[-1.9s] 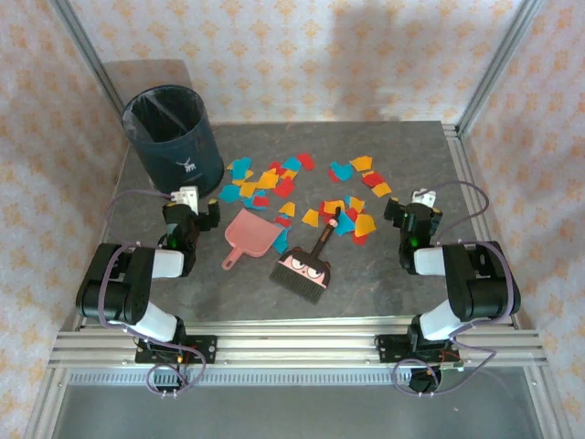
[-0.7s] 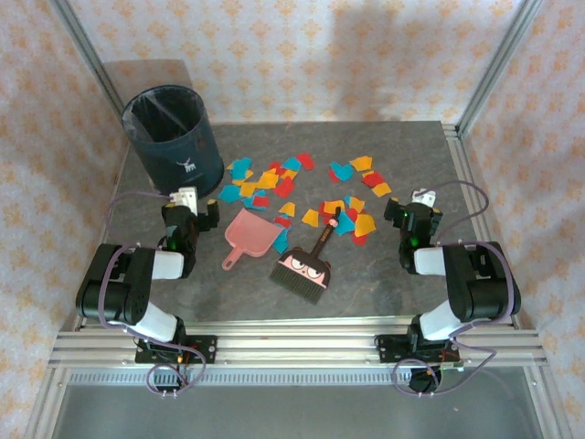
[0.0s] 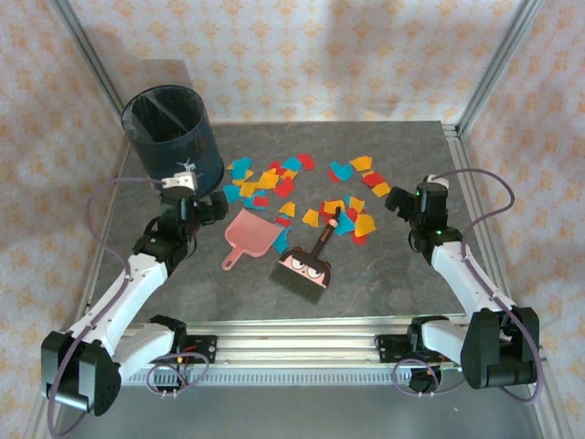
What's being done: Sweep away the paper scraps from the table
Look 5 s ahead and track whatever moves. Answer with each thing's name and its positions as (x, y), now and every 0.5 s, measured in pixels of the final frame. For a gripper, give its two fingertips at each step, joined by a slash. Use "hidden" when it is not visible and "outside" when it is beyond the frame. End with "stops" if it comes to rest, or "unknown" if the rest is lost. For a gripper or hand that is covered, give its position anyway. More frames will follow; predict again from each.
brown cartoon hand brush: (306, 265) (306, 265) (306, 265) (306, 265) (306, 265) (305, 266) (306, 263) (312, 255) (314, 253) stops
robot's left gripper: (183, 200)/(217, 194) (256, 223)/(282, 231) (297, 230)/(314, 240) (312, 240)/(324, 249) (314, 247)/(323, 254) (317, 250)/(322, 254) (315, 239)/(319, 242) (318, 234)/(323, 237) (322, 232)/(326, 236) stops
robot's right gripper: (398, 194)/(428, 207) (388, 212)/(417, 224) (389, 217)/(418, 229) (389, 218)/(419, 231) (390, 219)/(419, 232) (389, 219)/(418, 233) (366, 218)/(387, 229) (341, 219)/(353, 223) (329, 216)/(340, 220) (328, 215)/(335, 219) (328, 212)/(332, 214)

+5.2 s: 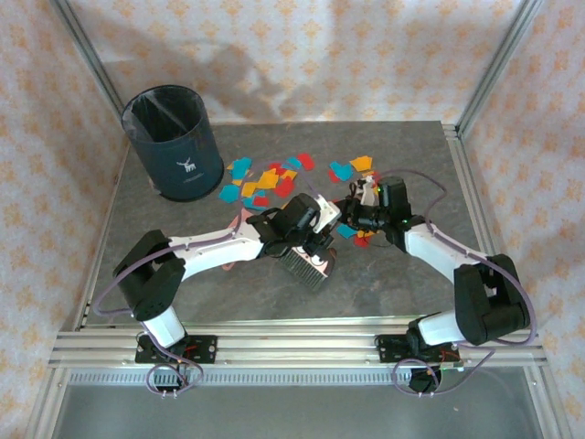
brown cartoon hand brush: (316, 252) (337, 237) (350, 232) (355, 234) (358, 235) (359, 235) (371, 233) (389, 233) (396, 240) stops
pink dustpan: (250, 236) (250, 236) (250, 236) (250, 236) (251, 236) (250, 234) (264, 229) (295, 231) (314, 243) stops
robot's left gripper: (322, 229)/(329, 237) (288, 213)/(304, 225) (236, 229)/(256, 239) (222, 240)/(242, 249) (228, 252)/(240, 258) (232, 257)/(238, 260) (237, 241)/(242, 244) (275, 241)/(278, 246) (285, 249)/(288, 255) (276, 250)/(284, 263) (281, 252)/(289, 263)
robot's right gripper: (329, 211)/(333, 213) (360, 198)/(364, 201) (377, 197)/(382, 200) (378, 199)/(383, 202) (379, 199)/(384, 202) (379, 200)/(385, 203) (391, 195)/(396, 198) (417, 203)/(422, 207) (421, 209)/(427, 213) stops

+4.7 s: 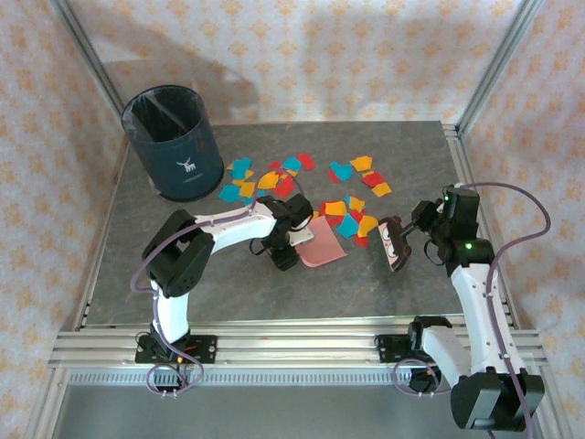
brown cartoon hand brush: (396, 240) (396, 240) (395, 234) (393, 228) (406, 217) (408, 211) (400, 213) (385, 215) (367, 224) (365, 227) (370, 229)
pink dustpan: (315, 243) (315, 243) (309, 242) (303, 241) (300, 246) (303, 250) (309, 251) (313, 252) (316, 251) stops
large yellow paper scrap: (367, 226) (367, 226) (367, 226) (367, 226) (367, 226) (367, 226) (367, 226) (359, 231) (343, 244) (334, 251) (331, 253)
blue paper scrap: (347, 226) (347, 226) (347, 226) (347, 226) (347, 226) (347, 226) (347, 226) (339, 229) (325, 243) (319, 252) (317, 257)
red paper scrap: (361, 240) (361, 240) (361, 240) (361, 240) (361, 240) (361, 240) (361, 240) (355, 241) (344, 252) stops
robot's left gripper: (277, 252)/(286, 264) (282, 252)/(289, 261) (279, 253)/(283, 259) (269, 252)/(273, 258) (266, 257)/(269, 262) (270, 259)/(274, 265) (277, 260)/(280, 266) (280, 261)/(283, 266) (283, 261)/(286, 266) stops
robot's right gripper: (421, 209)/(427, 213) (420, 209)/(426, 213) (416, 208)/(421, 212) (417, 198)/(423, 202) (428, 185)/(434, 189) (422, 175)/(429, 177) (408, 181)/(415, 182) (391, 183)/(398, 183) (367, 191)/(374, 191) (362, 199)/(369, 199) (382, 195)/(390, 195)

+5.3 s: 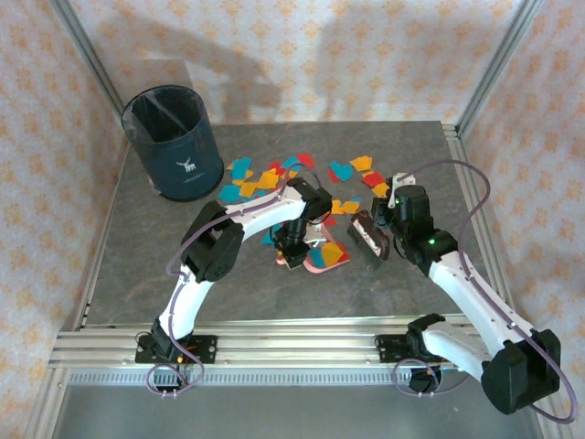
brown cartoon hand brush: (375, 230) (359, 234) (358, 230) (365, 220) (344, 189) (346, 198) (362, 206) (379, 214) (396, 222) (378, 225) (365, 230)
pink dustpan: (318, 250) (318, 250) (315, 250) (311, 250) (299, 252) (299, 252) (302, 256) (305, 259) (308, 262) (315, 260) (321, 256)
large yellow paper scrap: (331, 253) (325, 255) (319, 256) (315, 255) (304, 257) (305, 256) (309, 259) (313, 263) (317, 266) (324, 262) (323, 263)
blue paper scrap: (317, 257) (313, 257) (308, 257) (304, 256) (292, 259) (292, 259) (297, 262) (301, 264) (305, 267) (312, 264) (315, 263)
red paper scrap: (341, 254) (336, 257) (330, 258) (324, 256) (314, 257) (315, 256) (319, 260) (322, 263) (325, 267) (332, 263) (334, 262)
yellow paper scrap: (335, 208) (335, 208) (333, 207) (331, 207) (331, 207) (331, 209) (338, 216) (346, 224) (354, 231) (347, 235) (330, 244)
red paper scrap: (327, 221) (327, 221) (327, 221) (325, 221) (323, 222) (321, 222) (328, 229) (336, 236) (344, 242) (340, 241) (326, 236)
small yellow paper scrap: (350, 207) (350, 207) hidden hidden hidden hidden hidden hidden (364, 213) (359, 214) (356, 216)
robot's left gripper: (286, 262)/(290, 267) (286, 262)/(290, 267) (286, 261)/(289, 266) (278, 261)/(282, 266) (265, 266)/(269, 272) (266, 266)/(270, 272) (268, 267)/(272, 273) (273, 273)/(277, 279) (277, 274)/(280, 279) (283, 271)/(287, 276) (288, 267)/(292, 273)
robot's right gripper: (378, 200)/(386, 201) (362, 204)/(369, 204) (371, 200)/(378, 201) (376, 189)/(383, 190) (363, 157)/(369, 160) (365, 169)/(371, 172) (384, 187)/(390, 190) (393, 182)/(400, 185) (399, 191)/(407, 192) (378, 192)/(385, 192) (362, 198)/(369, 198)

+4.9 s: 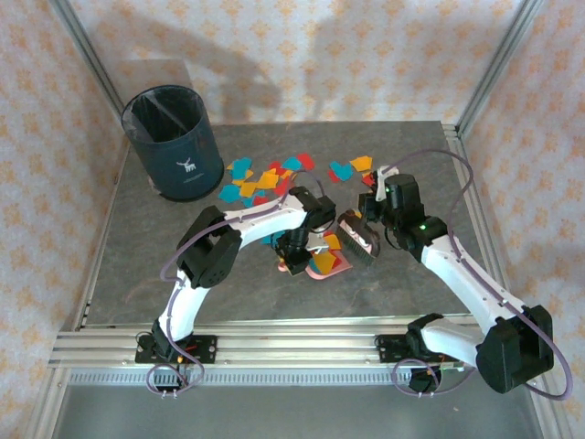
brown cartoon hand brush: (364, 230) (369, 230) (369, 229) (369, 229) (377, 227) (386, 228) (379, 232) (375, 234) stops
pink dustpan: (321, 256) (321, 256) (321, 255) (322, 255) (321, 245) (314, 214) (292, 165) (259, 124) (230, 108) (201, 91) (196, 87)
large yellow paper scrap: (324, 262) (323, 263) (323, 262) (323, 261) (322, 252) (315, 221) (294, 170) (263, 127) (234, 110) (204, 92) (196, 92)
blue paper scrap: (315, 263) (314, 262) (314, 261) (314, 260) (312, 251) (304, 221) (283, 174) (264, 141) hidden hidden hidden
red paper scrap: (334, 262) (334, 264) (334, 263) (335, 262) (334, 252) (327, 219) (306, 165) (274, 120) (242, 101) (209, 82) (200, 82)
yellow paper scrap: (330, 243) (331, 245) (331, 244) (331, 244) (329, 233) (319, 199) (292, 146) (255, 104) (221, 92) (186, 80) hidden
red paper scrap: (326, 236) (325, 238) (325, 237) (325, 236) (323, 226) (312, 192) (284, 141) (248, 100) (220, 88) (192, 76) (185, 79)
robot's left gripper: (288, 268)/(292, 273) (288, 269)/(291, 274) (288, 269)/(292, 274) (290, 267)/(294, 273) (289, 263)/(293, 268) (280, 236)/(284, 241) (271, 193)/(277, 197) (240, 153)/(248, 155) (220, 135)/(227, 134) (214, 126)/(219, 122) (213, 122)/(217, 117)
robot's right gripper: (363, 197)/(371, 197) (373, 197)/(380, 197) (366, 200)/(373, 200) (369, 202)/(376, 202) (388, 193)/(395, 195) (402, 199)/(409, 202) (392, 202)/(399, 204) (389, 203)/(396, 205) stops

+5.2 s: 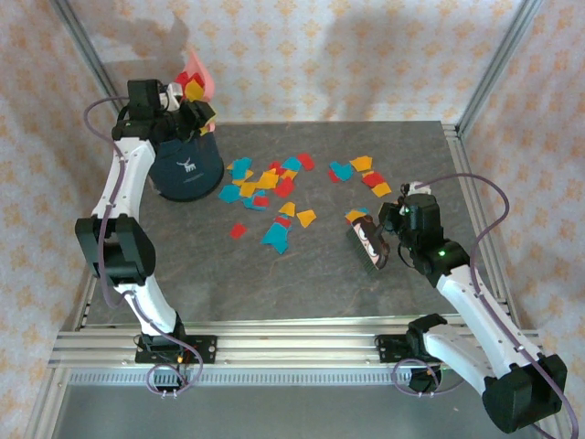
brown cartoon hand brush: (374, 237) (374, 237) (374, 238) (375, 239) (375, 239) (374, 238) (370, 237) (352, 232) (311, 224) (289, 216) (294, 216)
pink dustpan: (195, 86) (191, 85) (188, 83) (186, 82) (184, 83) (183, 85) (185, 94) (197, 122) (207, 148) (207, 154) (209, 157)
red paper scrap: (197, 81) (191, 83) (186, 82) (183, 89) hidden hidden hidden hidden hidden hidden hidden
robot's left gripper: (213, 119)/(215, 114) (213, 117)/(215, 111) (212, 109)/(213, 103) (213, 104)/(211, 98) (209, 98)/(206, 92) (208, 100)/(205, 94) (208, 124)/(209, 118) (211, 164)/(217, 161) (207, 189)/(214, 188) (207, 190)/(213, 190) (208, 195)/(215, 195)
robot's right gripper: (387, 207)/(394, 208) (387, 207)/(394, 209) (387, 208)/(394, 210) (387, 208)/(394, 210) (387, 208)/(394, 210) (387, 208)/(394, 210) (387, 207)/(394, 209) (374, 202)/(380, 204) (326, 187)/(331, 189) (309, 182)/(314, 185) (322, 186)/(326, 190)

